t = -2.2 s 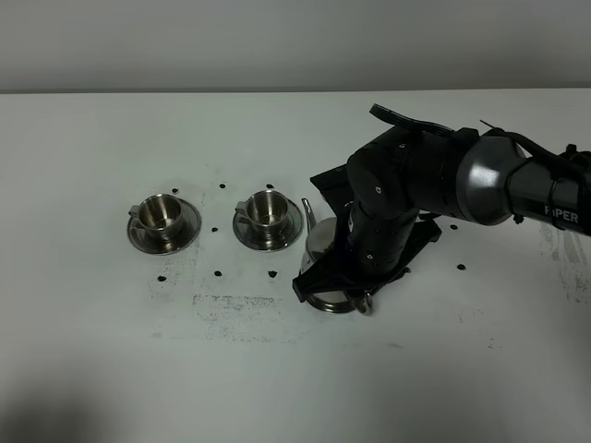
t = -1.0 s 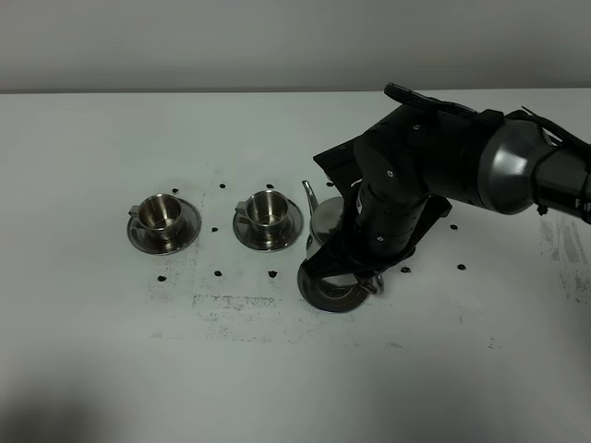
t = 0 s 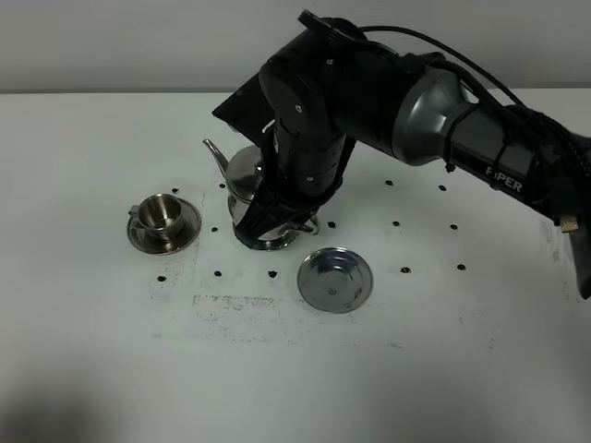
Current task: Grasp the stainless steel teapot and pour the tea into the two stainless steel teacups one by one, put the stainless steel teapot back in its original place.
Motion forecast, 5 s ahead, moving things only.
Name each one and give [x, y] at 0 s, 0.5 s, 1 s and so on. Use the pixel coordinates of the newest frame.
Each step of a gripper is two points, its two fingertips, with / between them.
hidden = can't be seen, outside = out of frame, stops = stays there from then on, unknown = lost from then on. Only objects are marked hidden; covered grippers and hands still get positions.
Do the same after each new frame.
stainless steel teapot: [261, 193] [239, 151] [238, 145] [239, 147] [242, 146] [244, 138] [240, 153] [240, 152] [234, 155] [229, 156] [228, 154]
black robot gripper: [295, 225]/[303, 218] [282, 175]/[287, 166] [284, 157]/[286, 148] [287, 148]/[287, 138] [289, 143]/[287, 133] [288, 137]/[286, 127] [283, 146]/[280, 137] [281, 144]/[279, 135] [274, 145]/[270, 136] [268, 144]/[264, 136] [267, 142]/[263, 133]

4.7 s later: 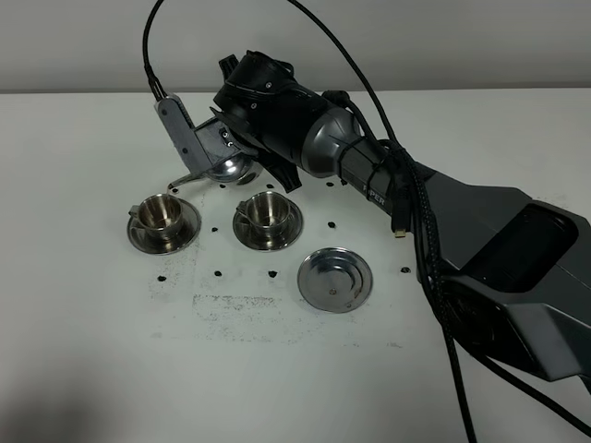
black robot gripper: [268, 143]/[263, 135] [267, 141]/[262, 133] [265, 140]/[260, 132] [262, 138]/[258, 130] [262, 136]/[257, 128] [260, 136]/[256, 127] stops

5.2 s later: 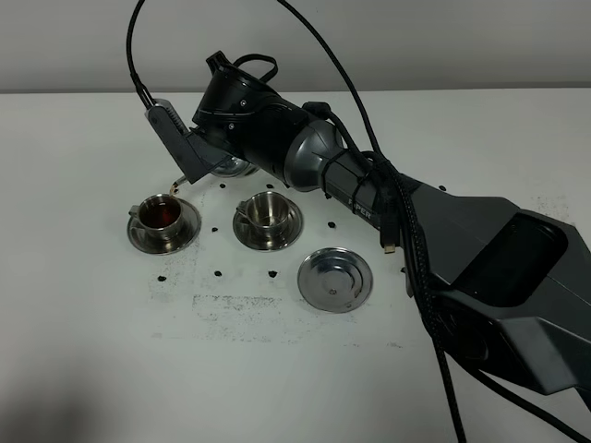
stainless steel teapot: [223, 148] [223, 147] [222, 150] [209, 151] [194, 130] [198, 124] [274, 178] [235, 246] [212, 269] [202, 283] [203, 263]
black robot gripper: [258, 134]/[253, 126] [258, 133]/[253, 125] [257, 136]/[252, 127] [251, 143]/[246, 135] [240, 145]/[241, 136] [244, 157]/[251, 148] [309, 211]/[317, 204] [265, 285]/[272, 278] [240, 306]/[248, 299] [231, 317]/[239, 310] [236, 297]/[244, 290]

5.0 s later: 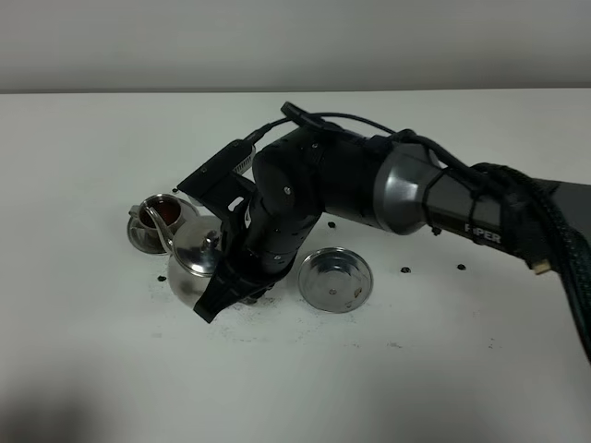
stainless steel teapot: [203, 263] [242, 228] [281, 193] [320, 157] [324, 164] [329, 172] [336, 182] [331, 190] [330, 189] [329, 187] [328, 184]
black robot gripper: [236, 297]/[244, 290] [279, 253]/[284, 245] [322, 208]/[325, 199] [365, 163]/[366, 154] [368, 164]/[367, 155] [371, 168]/[370, 159] [376, 175]/[374, 166] [371, 181]/[368, 172] [368, 180]/[365, 171] [367, 177]/[364, 168] [364, 174]/[362, 164]

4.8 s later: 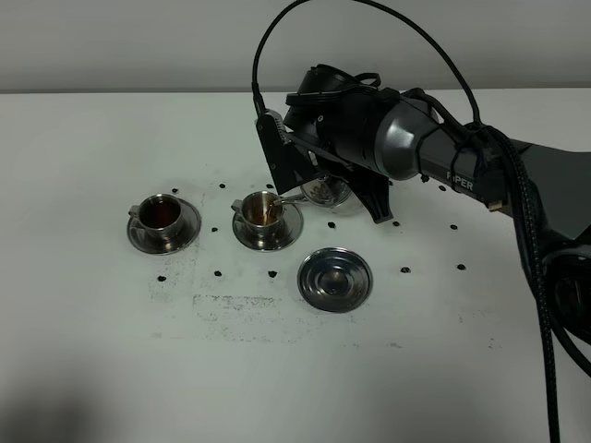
stainless steel teapot: [329, 186] [326, 182] [324, 181] [325, 178] [326, 176] [326, 174] [322, 172] stops
black robot gripper: [366, 175]/[363, 166] [362, 171]/[359, 162] [359, 170]/[356, 161] [360, 167]/[357, 158] [361, 165]/[357, 155] [360, 162]/[356, 153] [357, 160]/[352, 152] stops

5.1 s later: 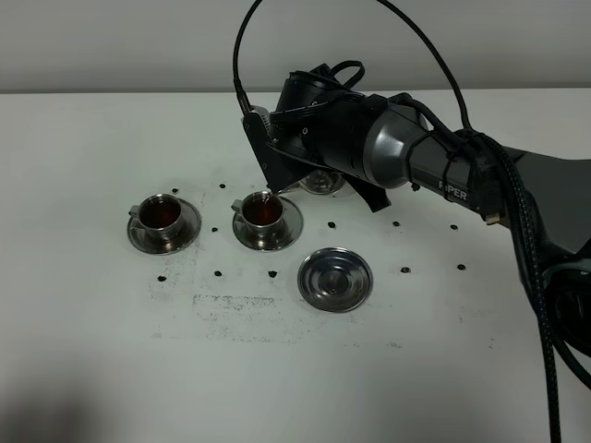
stainless steel teapot: [319, 171] [319, 170] [318, 170] [309, 163] [321, 143] [334, 138] [318, 175] [319, 187] [329, 191] [332, 201] [328, 217]
black robot gripper: [355, 159]/[350, 150] [355, 158]/[350, 150] [354, 159]/[350, 150] [348, 158]/[346, 148] [358, 161]/[360, 153] [363, 179]/[372, 173] [341, 215]/[349, 208] [341, 225]/[349, 218] [352, 227]/[360, 220] [356, 238]/[365, 232] [354, 259]/[363, 253]

